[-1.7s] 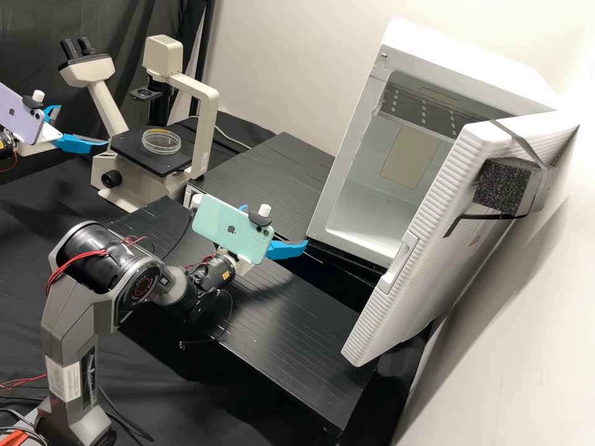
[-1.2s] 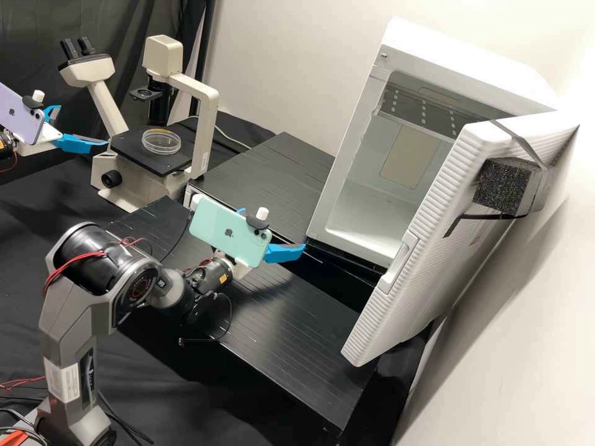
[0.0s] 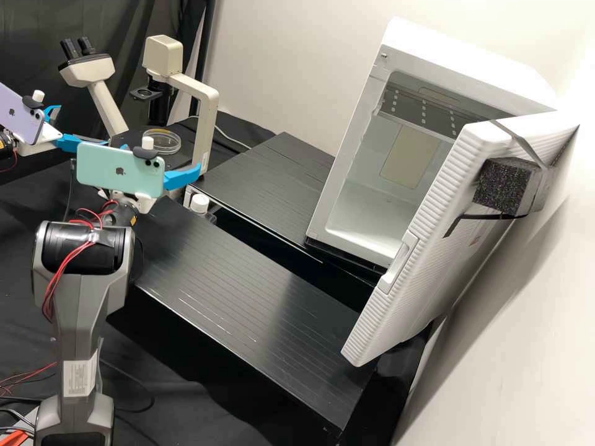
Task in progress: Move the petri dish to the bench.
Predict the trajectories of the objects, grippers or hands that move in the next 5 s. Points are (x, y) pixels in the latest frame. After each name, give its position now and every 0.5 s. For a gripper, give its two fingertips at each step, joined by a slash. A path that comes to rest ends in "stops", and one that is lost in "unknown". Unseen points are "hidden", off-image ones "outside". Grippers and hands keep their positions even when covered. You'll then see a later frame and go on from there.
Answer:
robot's right gripper: (202, 170)/(114, 148) (189, 160)/(105, 135) (185, 156)/(105, 132) (188, 160)/(112, 137) (189, 159)/(116, 135) (190, 151)/(117, 133) (187, 158)/(113, 134) (188, 159)/(115, 137) (187, 160)/(119, 140) (179, 154)/(136, 144) (179, 154)/(136, 145)

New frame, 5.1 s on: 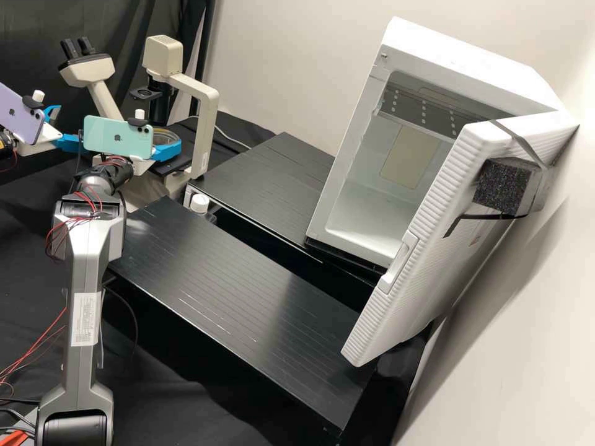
clear petri dish: (161, 140) (160, 140) (159, 141) (157, 147) (164, 153) (183, 166) (201, 199) (212, 239) (220, 257) (228, 276) (230, 278)
robot's right gripper: (179, 154)/(136, 145) (179, 154)/(136, 145) (178, 153)/(135, 144) (176, 148)/(130, 138) (183, 150)/(134, 139) (200, 171)/(147, 155) (217, 202)/(162, 181) (239, 246)/(185, 217) (255, 273)/(207, 240) (246, 285)/(200, 256) (255, 304)/(181, 254)

